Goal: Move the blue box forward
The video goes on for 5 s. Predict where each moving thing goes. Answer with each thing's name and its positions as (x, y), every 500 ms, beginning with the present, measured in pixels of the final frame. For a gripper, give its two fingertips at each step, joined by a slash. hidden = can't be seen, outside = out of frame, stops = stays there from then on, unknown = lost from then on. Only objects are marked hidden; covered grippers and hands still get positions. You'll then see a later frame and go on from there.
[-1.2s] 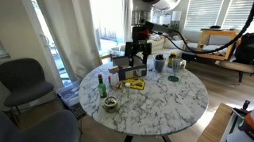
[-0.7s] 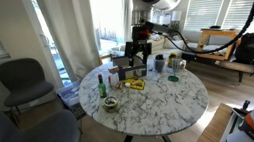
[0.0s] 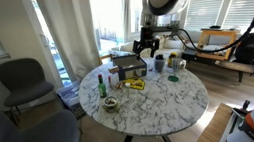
gripper: (151, 57)/(139, 59) (153, 54)/(139, 56) (155, 54)/(143, 53) (156, 54)/(144, 52) (157, 58)/(146, 54) (153, 58)/(144, 53) (147, 66)/(140, 60) (145, 67)/(139, 60) (144, 69)/(139, 63) (143, 70)/(141, 67) (144, 67)/(144, 67)

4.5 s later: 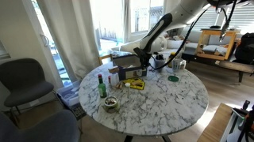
blue open shoebox: (130, 68) (131, 67) (132, 65) (134, 65) (140, 66) (148, 66) (154, 68) (160, 68) (162, 70) (162, 79) (164, 84)
gripper: (143, 70)/(142, 68) (145, 67)/(144, 67) (146, 64)/(146, 64) (149, 62)/(148, 61) (155, 62)/(155, 62) (165, 62)/(164, 62) (172, 62)/(171, 62) (180, 60)/(180, 60) (180, 60)/(180, 60) (173, 73)/(173, 72) (183, 71)/(176, 68)

